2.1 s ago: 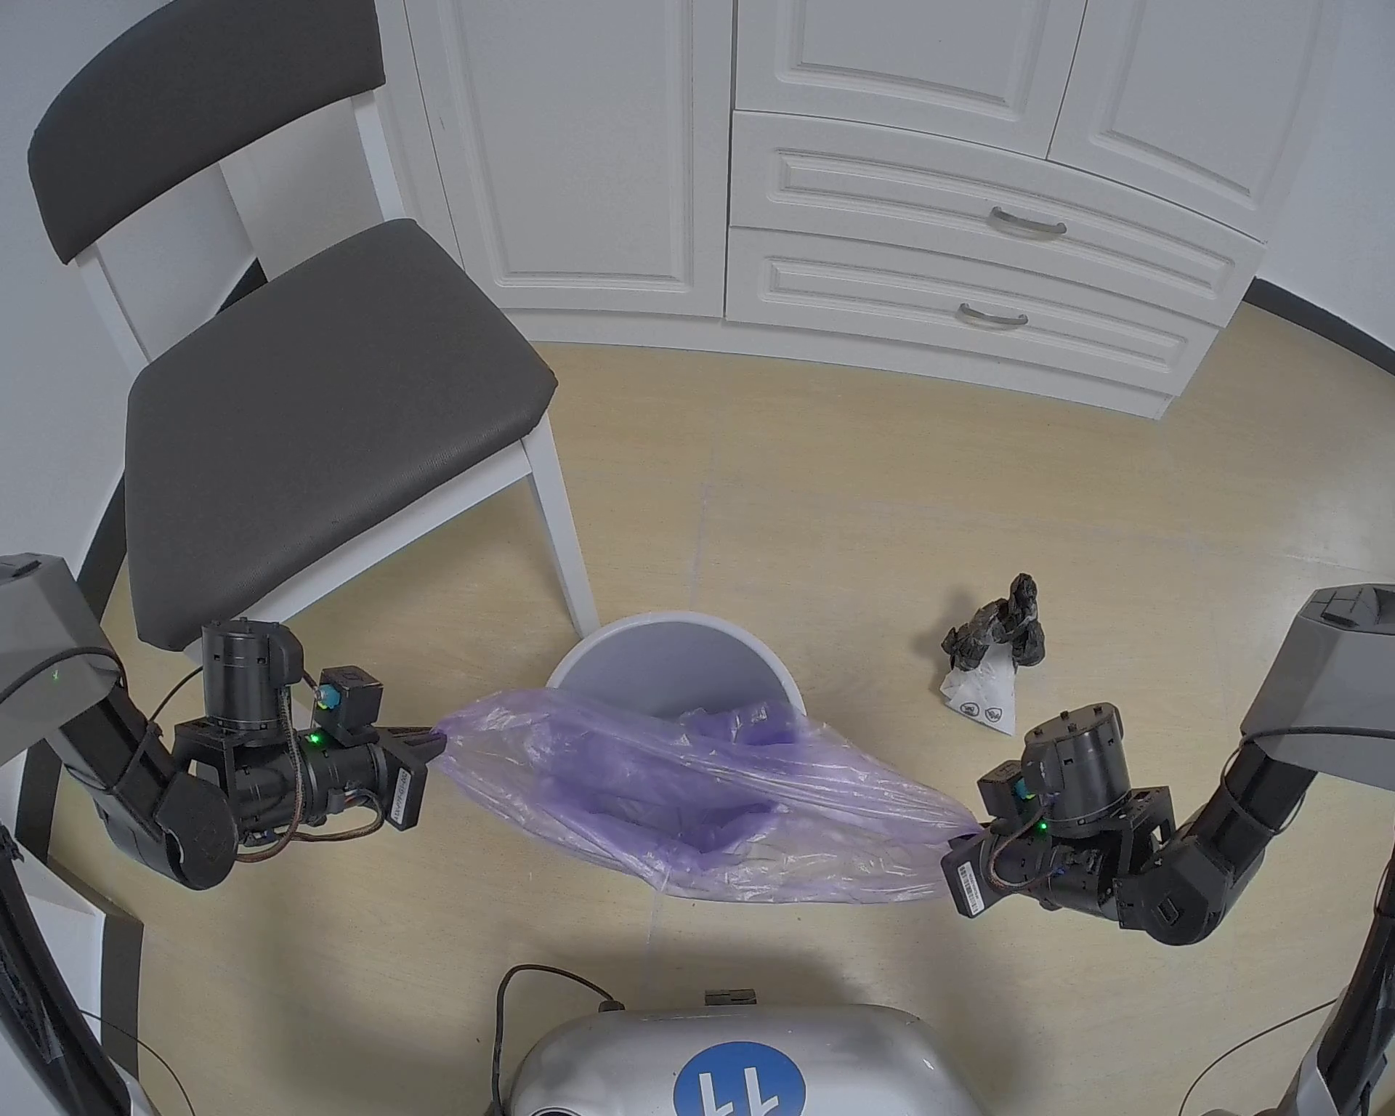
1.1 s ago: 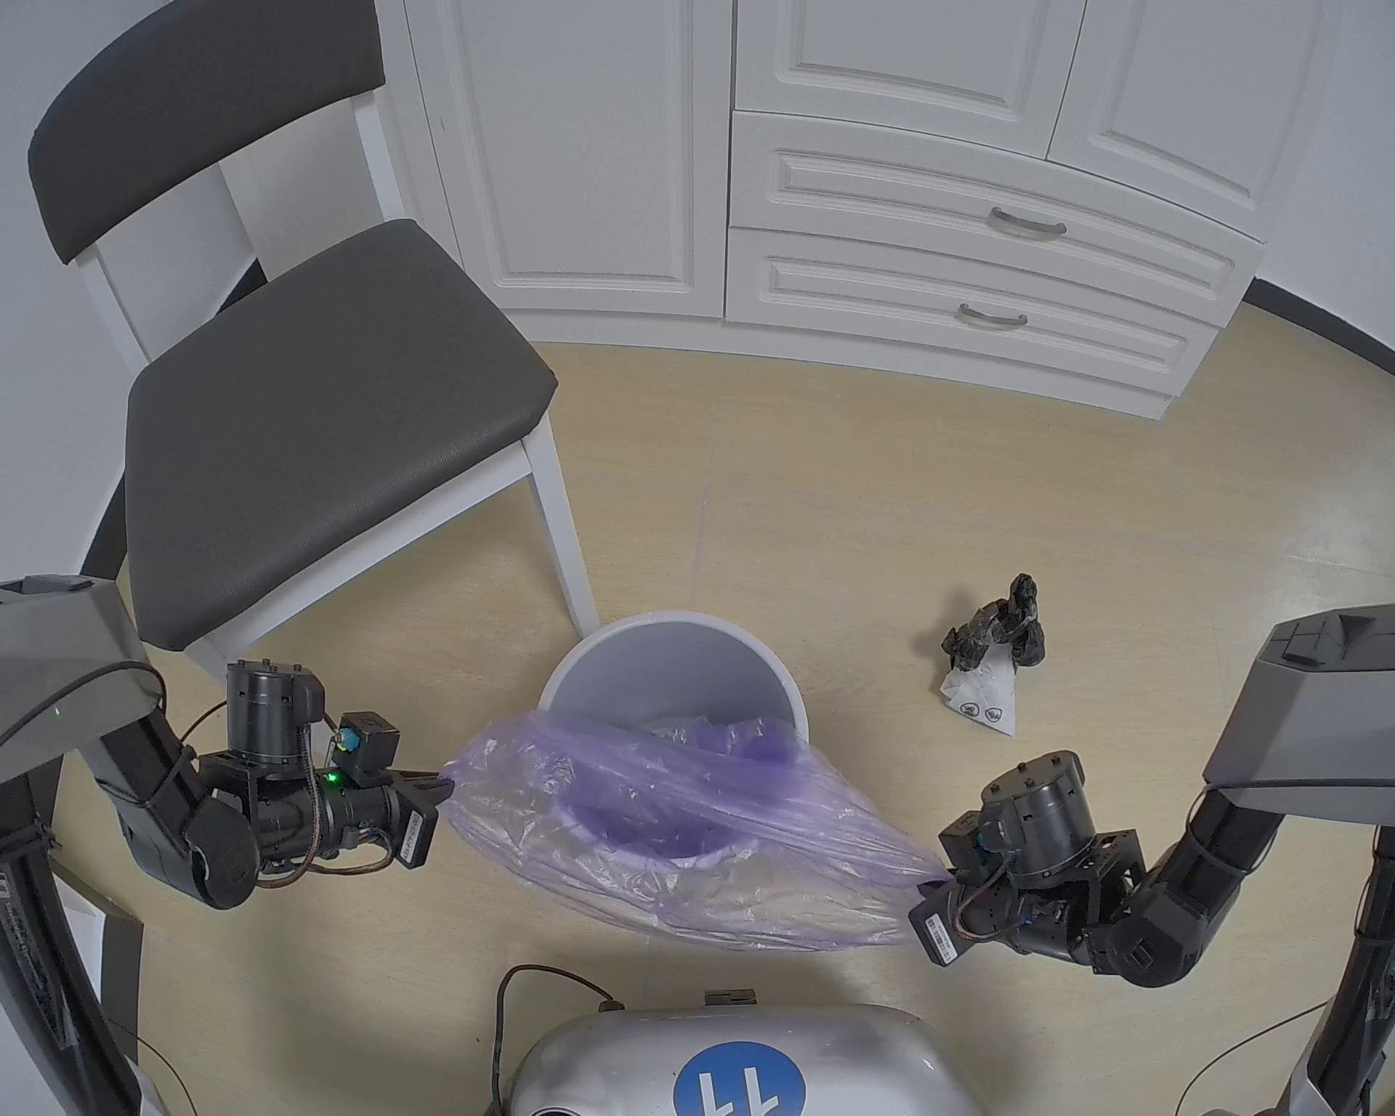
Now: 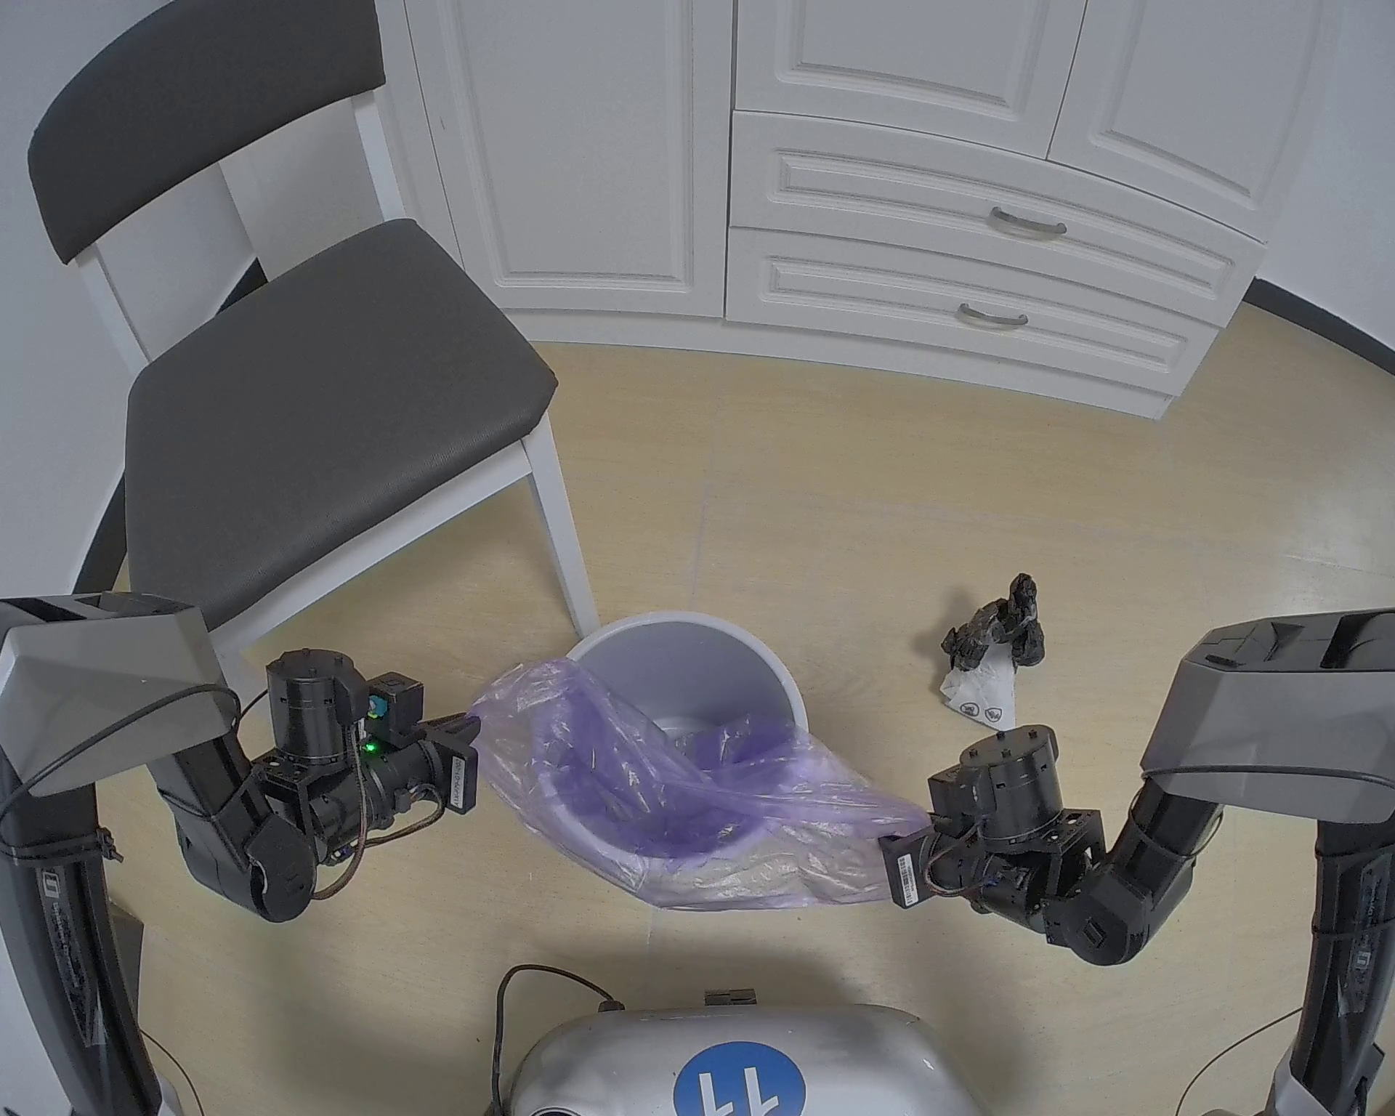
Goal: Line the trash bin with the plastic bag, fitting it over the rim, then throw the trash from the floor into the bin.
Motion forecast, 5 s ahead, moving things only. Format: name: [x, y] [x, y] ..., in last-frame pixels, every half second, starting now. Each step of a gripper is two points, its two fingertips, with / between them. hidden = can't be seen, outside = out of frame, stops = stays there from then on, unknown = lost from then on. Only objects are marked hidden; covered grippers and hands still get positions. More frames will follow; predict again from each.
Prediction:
purple plastic bag: [674, 800] [704, 807] [700, 831] [690, 832] [682, 827] [679, 827] [678, 826] [675, 821] [671, 810] [674, 785] [677, 754]
robot's left gripper: [469, 721]/[474, 723] [467, 718]/[472, 720] [454, 732]/[459, 734] [464, 713]/[469, 715] [441, 704]/[531, 729] [420, 699]/[510, 724] [417, 691]/[508, 715] [410, 685]/[501, 709] [405, 678]/[496, 702] stops
robot's right gripper: [886, 837]/[922, 821] [897, 888]/[941, 826] [979, 888]/[1005, 823] [956, 833]/[1015, 784] [842, 812]/[944, 756] [787, 869]/[878, 756] [719, 952]/[779, 838] [707, 887]/[772, 787] [707, 824]/[754, 762] [737, 727]/[741, 722] [736, 639]/[741, 635]

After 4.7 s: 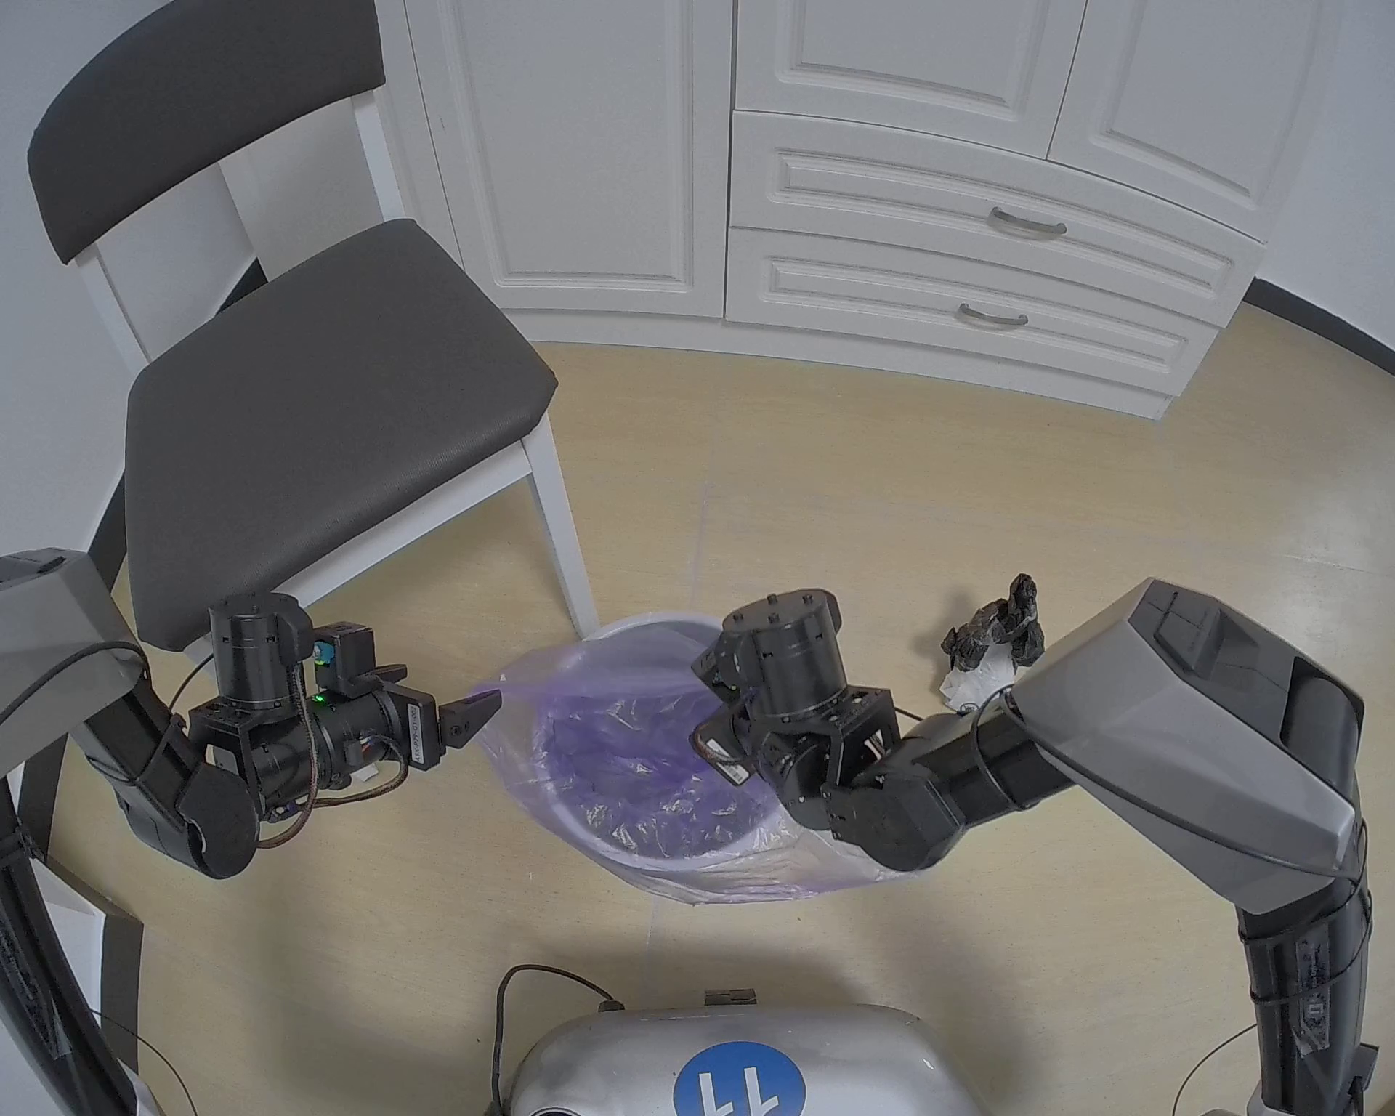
purple plastic bag: [678, 767] [677, 745] [676, 724] stops
robot's left gripper: [403, 672]/[494, 695] [406, 673]/[497, 697] [404, 672]/[495, 696] [405, 668]/[497, 692] [415, 682]/[506, 708] [443, 687]/[539, 708] [441, 681]/[536, 688] [450, 699]/[546, 709] [460, 670]/[555, 661] [448, 647]/[536, 623] [450, 641]/[536, 614]
robot's right gripper: [738, 680]/[742, 676] [733, 610]/[738, 607] [721, 586]/[726, 584] [718, 528]/[730, 525] [669, 580]/[771, 539] [738, 687]/[851, 659] [780, 662]/[891, 666] [818, 674]/[921, 679] [810, 673]/[913, 679] [806, 664]/[907, 673] [820, 612]/[914, 632]

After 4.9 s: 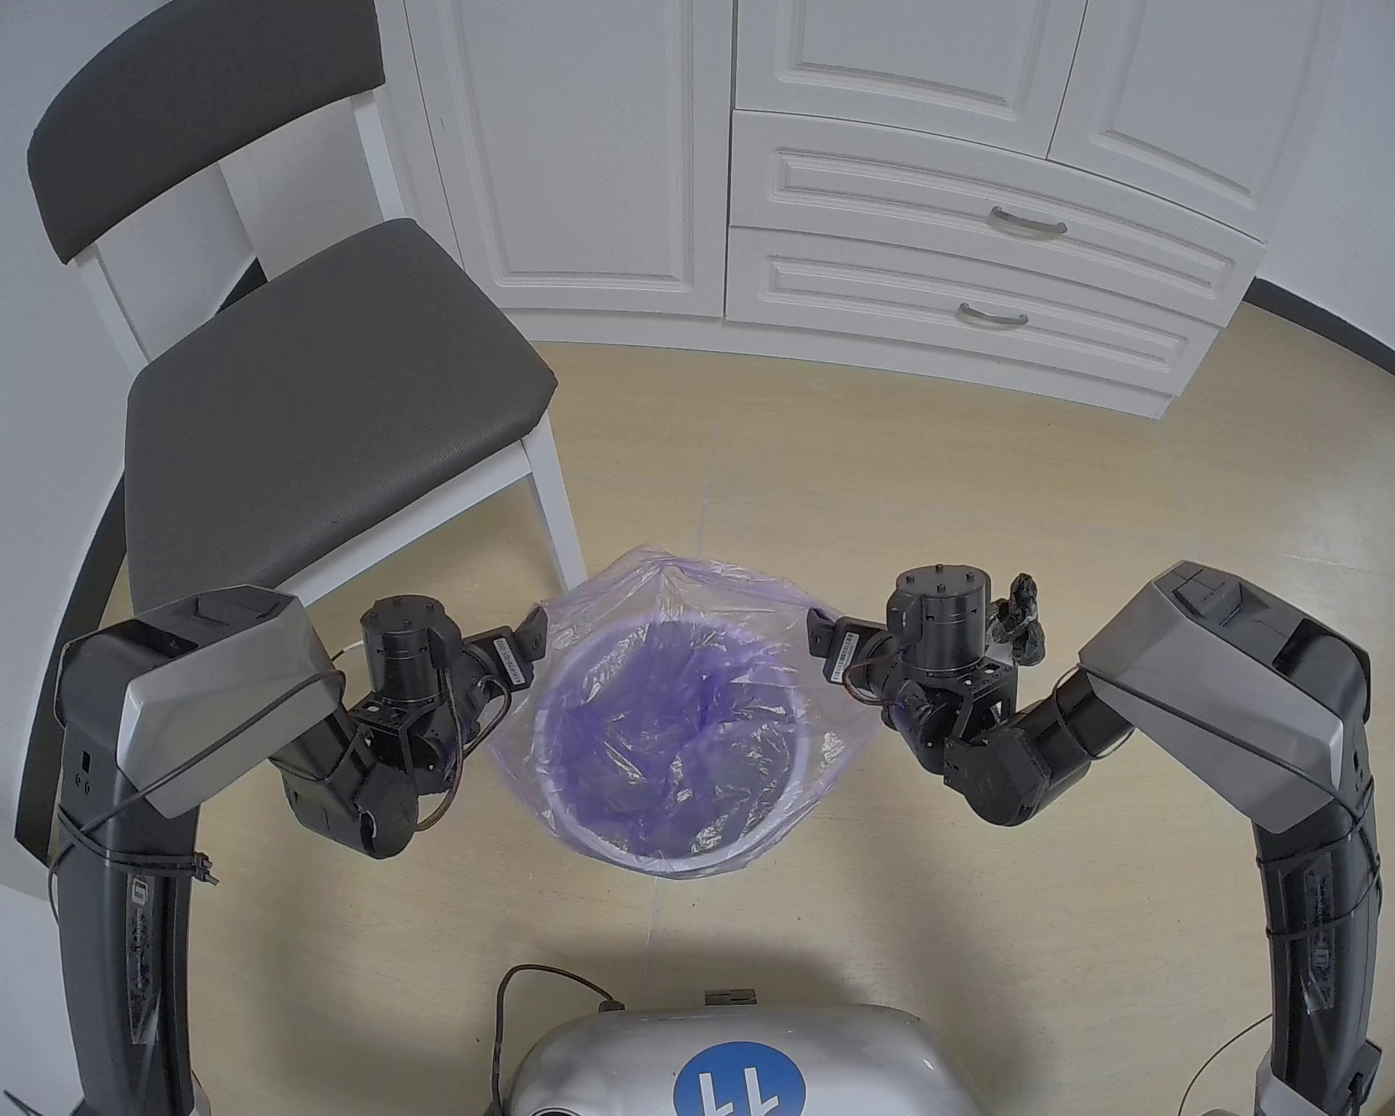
purple plastic bag: [676, 715] [674, 736] [673, 747] stops
robot's left gripper: [449, 642]/[535, 615] [448, 649]/[533, 622] [425, 693]/[508, 668] [419, 693]/[507, 681] [421, 752]/[509, 754] [435, 783]/[520, 786] [434, 790]/[521, 795] [402, 766]/[491, 781] [424, 739]/[512, 733] [477, 760]/[561, 746] [454, 751]/[540, 746]
robot's right gripper: [819, 614]/[914, 633] [821, 629]/[911, 650] [818, 663]/[909, 678] [842, 694]/[940, 688] [847, 756]/[943, 738] [829, 766]/[922, 756] [823, 791]/[913, 781] [854, 757]/[948, 741] [857, 722]/[956, 706] [852, 718]/[951, 703] [848, 736]/[945, 719]

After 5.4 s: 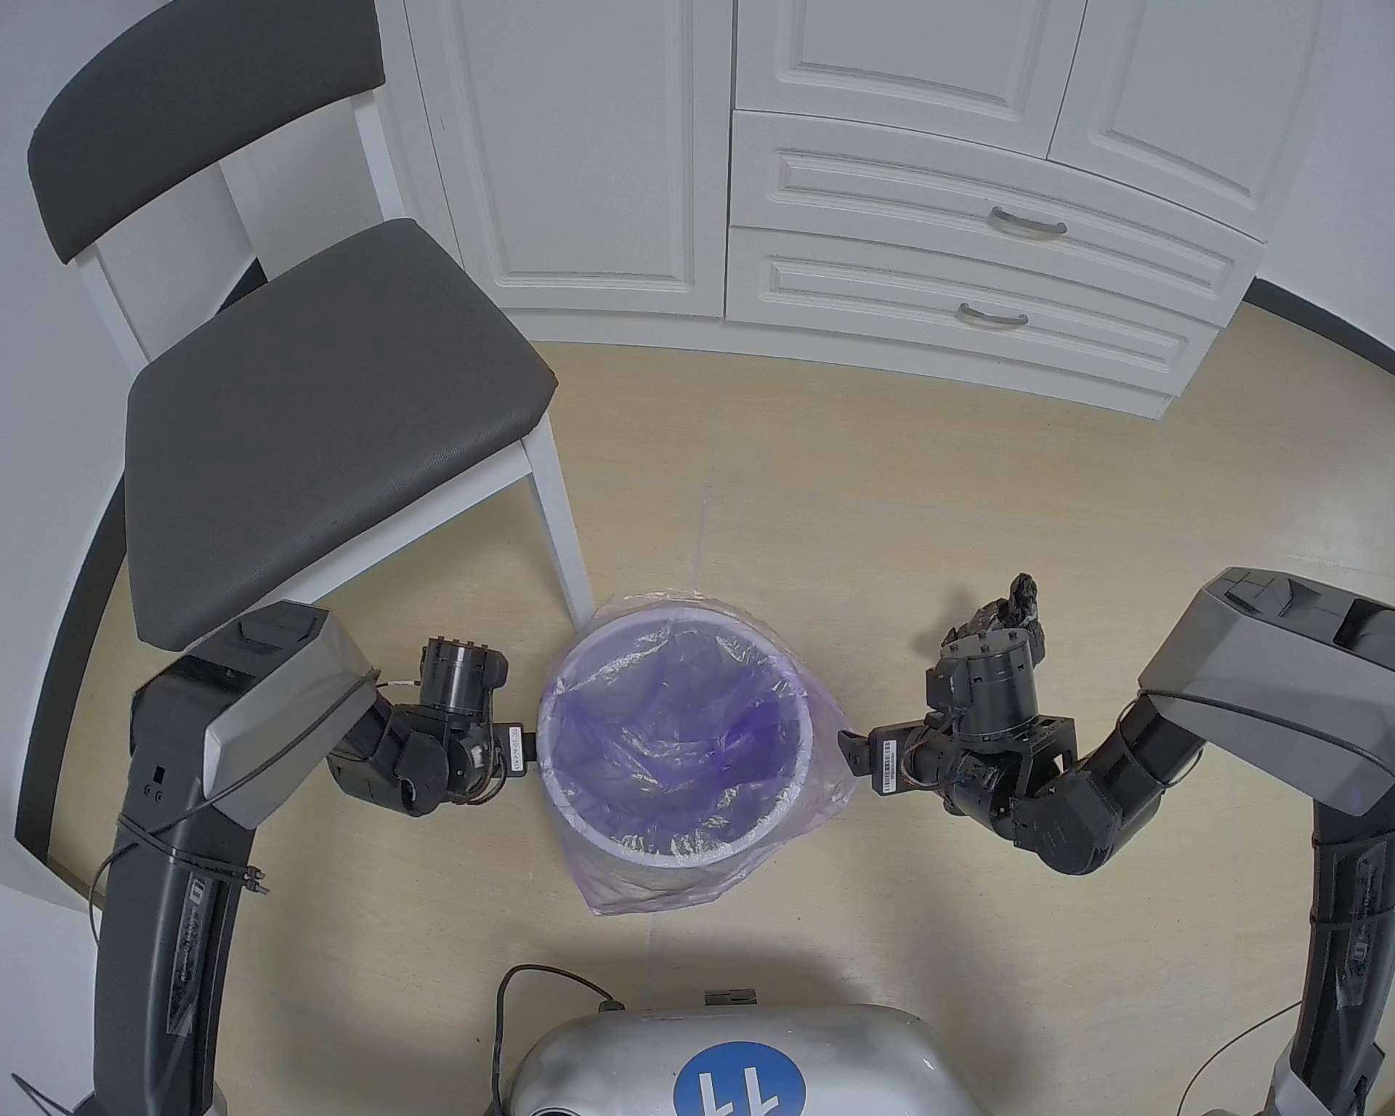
robot's left gripper: [441, 744]/[527, 742] [426, 766]/[513, 785] [429, 752]/[494, 813] [483, 757]/[533, 829] [516, 742]/[564, 816] [554, 750]/[598, 824] [568, 795]/[571, 799] [557, 759]/[560, 763] [570, 773]/[573, 777] [544, 766]/[596, 835] [533, 783]/[583, 859]
robot's right gripper: [849, 736]/[946, 719] [855, 724]/[954, 705] [861, 730]/[961, 706] [867, 735]/[966, 710] [869, 735]/[968, 709] [870, 734]/[969, 708] [869, 736]/[968, 710] [868, 740]/[967, 713] [866, 742]/[964, 715] [805, 740]/[909, 715] [782, 769]/[886, 743]

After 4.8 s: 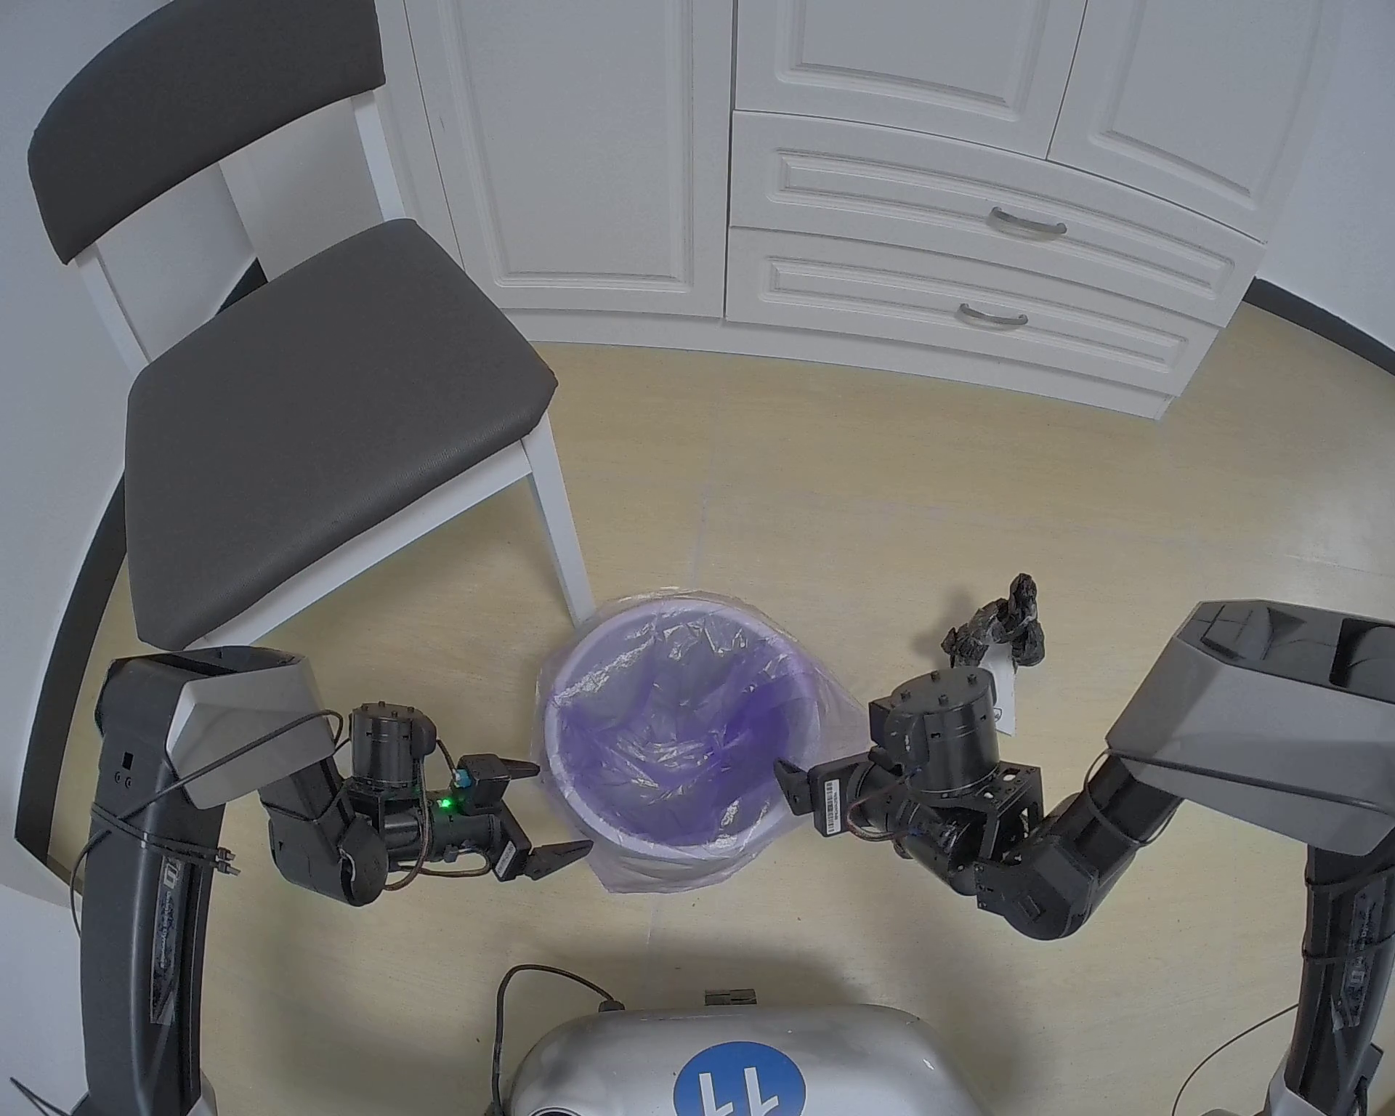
purple plastic bag: [687, 739] [689, 736] [697, 733] [695, 728] [694, 731] [686, 749] [677, 766] [672, 776] stops
round white trash bin: [682, 730] [688, 730] [701, 728] [695, 720] [694, 725] [689, 740] [683, 755] [682, 766] stops
robot's left gripper: [536, 771]/[587, 843] [522, 790]/[573, 870] [508, 773]/[562, 859] [505, 656]/[579, 724] [557, 616]/[637, 671] [528, 603]/[609, 652] [498, 671]/[579, 725] [497, 676]/[581, 735] [548, 662]/[629, 720] [565, 660]/[643, 714] [561, 682]/[641, 739]
robot's right gripper: [784, 764]/[888, 736] [793, 776]/[897, 749] [792, 788]/[895, 757] [781, 777]/[886, 747] [773, 784]/[879, 753] [786, 795]/[890, 762] [804, 756]/[908, 730] [797, 731]/[900, 709] [797, 738]/[900, 715] [799, 745]/[902, 721] [802, 752]/[905, 727]

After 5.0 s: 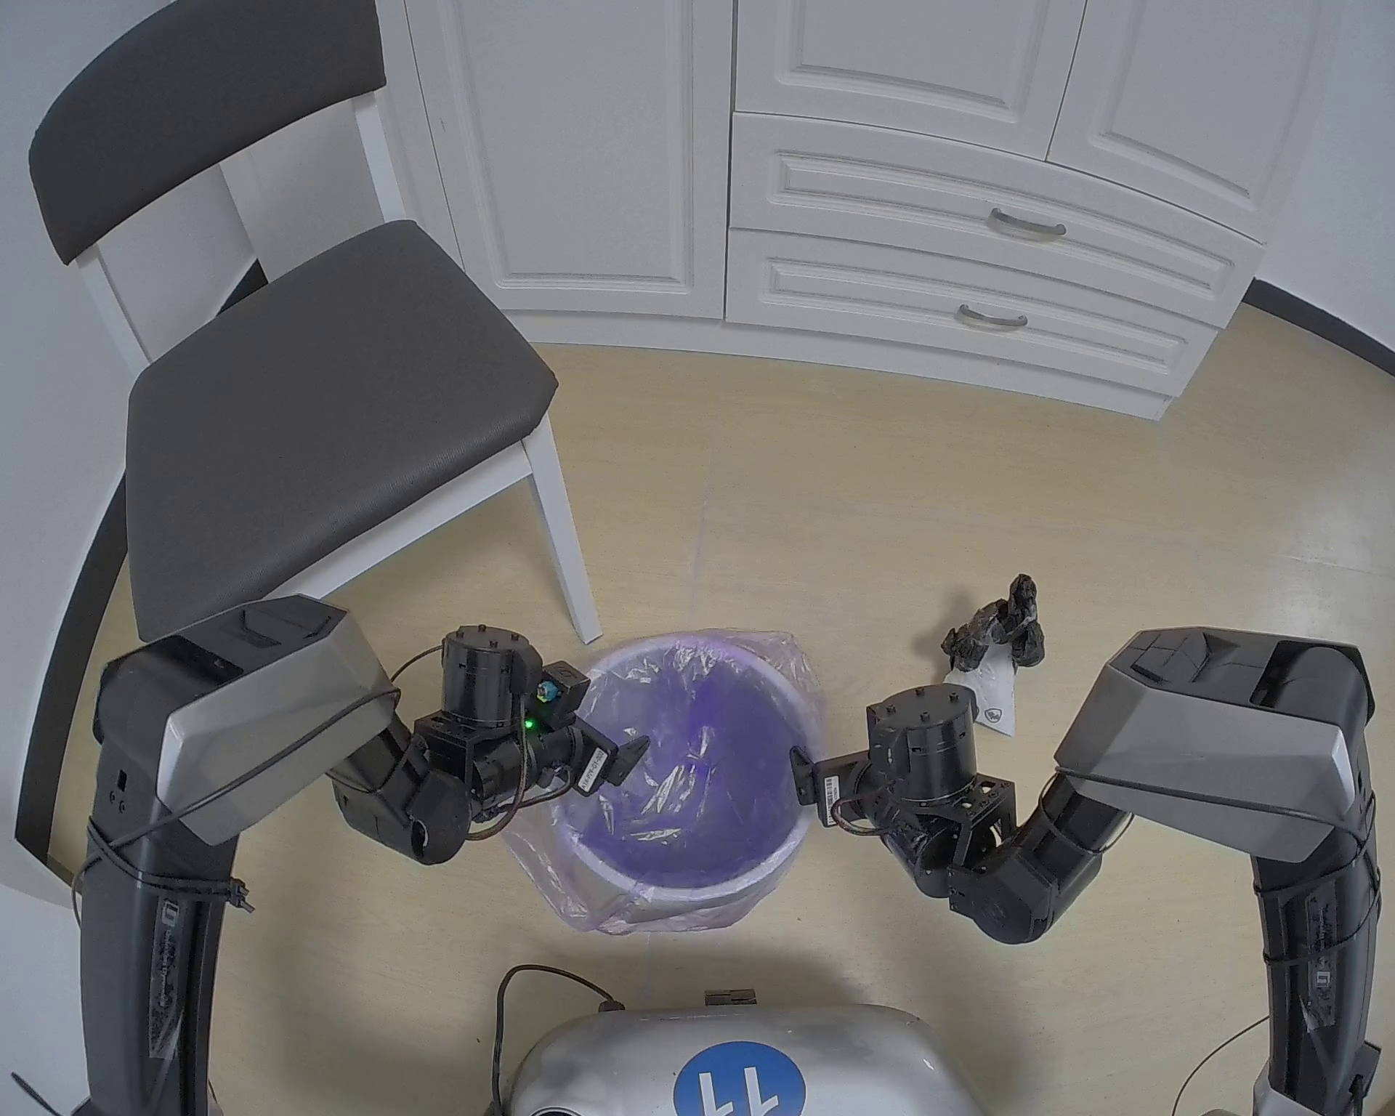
robot's left gripper: [561, 682]/[641, 739] [553, 653]/[641, 716] [639, 712]/[648, 719] [674, 727]/[679, 730] [677, 742]/[682, 745] [667, 740]/[671, 743] [677, 755]/[682, 758] [640, 672]/[647, 674] [476, 616]/[486, 618] [311, 565]/[438, 584] [303, 492]/[428, 504]
robot's right gripper: [802, 752]/[905, 727] [803, 752]/[906, 726] [816, 743]/[923, 713] [846, 707]/[958, 673] [857, 694]/[969, 661] [863, 689]/[974, 657] [879, 677]/[993, 643] [951, 639]/[1070, 599] [1127, 596]/[1231, 578] [1158, 626]/[1257, 600] [1156, 618]/[1256, 589]

